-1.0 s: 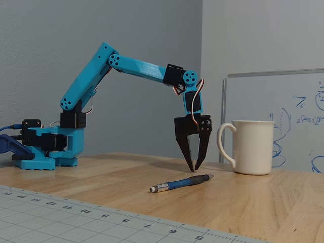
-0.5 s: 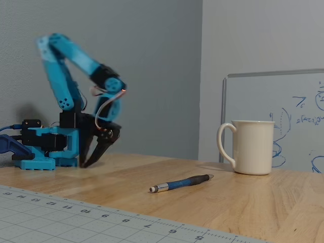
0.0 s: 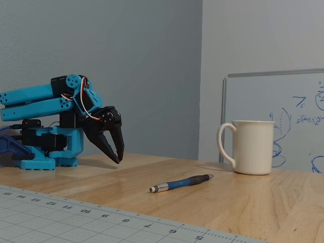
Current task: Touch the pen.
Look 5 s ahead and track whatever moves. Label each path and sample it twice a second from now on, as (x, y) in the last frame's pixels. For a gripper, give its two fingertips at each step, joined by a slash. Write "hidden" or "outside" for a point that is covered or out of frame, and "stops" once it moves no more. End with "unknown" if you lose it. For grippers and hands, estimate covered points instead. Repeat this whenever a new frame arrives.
black robot gripper: (118, 164)/(120, 161) (118, 164)/(120, 161) (118, 164)/(120, 161) (118, 164)/(120, 161) (121, 154)/(123, 152) (131, 132)/(133, 129) (144, 120)/(146, 117) (154, 123)/(157, 120) (165, 152)/(168, 151) (172, 164)/(175, 162) (172, 174)/(174, 173)

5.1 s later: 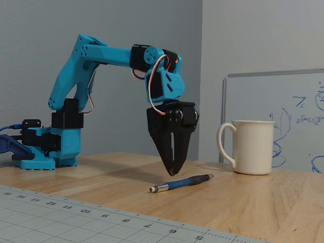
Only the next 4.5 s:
black robot gripper: (172, 176)/(174, 175) (174, 179)/(177, 178) (175, 182)/(178, 181) (174, 183)/(177, 182) (167, 171)/(170, 170) (166, 166)/(169, 165) (164, 170)/(167, 168) (161, 176)/(164, 175) (161, 179)/(164, 178) (161, 180)/(164, 179)

